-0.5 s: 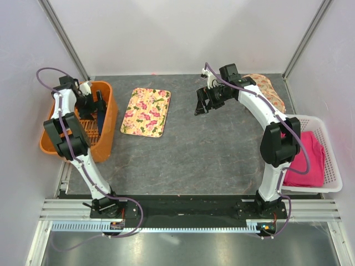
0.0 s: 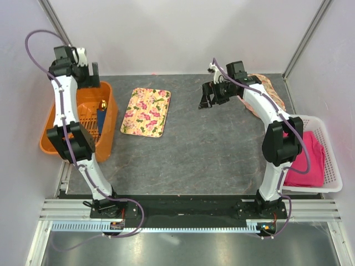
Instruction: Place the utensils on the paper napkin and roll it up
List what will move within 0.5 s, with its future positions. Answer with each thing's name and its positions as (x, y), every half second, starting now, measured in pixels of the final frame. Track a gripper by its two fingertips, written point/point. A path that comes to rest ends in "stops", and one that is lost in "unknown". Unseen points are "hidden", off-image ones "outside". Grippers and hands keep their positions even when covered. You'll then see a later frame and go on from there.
robot's left gripper: (82, 88)/(100, 86) (130, 86)/(147, 92)
robot's right gripper: (200, 107)/(211, 103) (228, 88)/(243, 86)

